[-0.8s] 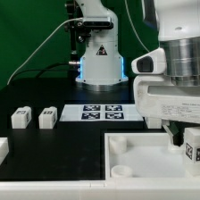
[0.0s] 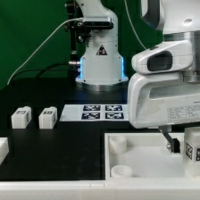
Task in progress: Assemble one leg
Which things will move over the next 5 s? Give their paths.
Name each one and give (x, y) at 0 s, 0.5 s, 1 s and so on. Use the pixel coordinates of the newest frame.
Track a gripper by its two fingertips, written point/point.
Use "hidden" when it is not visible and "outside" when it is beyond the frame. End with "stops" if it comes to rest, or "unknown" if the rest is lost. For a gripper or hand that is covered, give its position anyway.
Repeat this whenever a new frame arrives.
gripper: (180, 151)/outside (188, 149)/outside (186, 148)/outside (197, 146)/outside (185, 145)/outside (175, 148)/outside (177, 151)/outside (188, 149)/outside (192, 147)/outside (197, 146)/(198, 155) (189, 143)/outside

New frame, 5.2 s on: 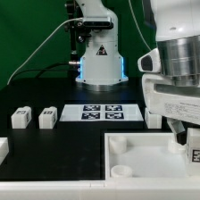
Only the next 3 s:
white tagged table leg: (198, 152) (198, 152) (198, 152) (198, 152) (187, 152) (179, 151) (176, 150)
white square tabletop: (154, 159) (154, 159) (154, 159) (153, 159) (148, 155) (143, 154) (141, 155)
gripper: (186, 144)/outside (181, 148)/outside (185, 150)/outside (190, 150)/outside (179, 148)/(198, 151) (166, 146)/(185, 151) (162, 140)/outside

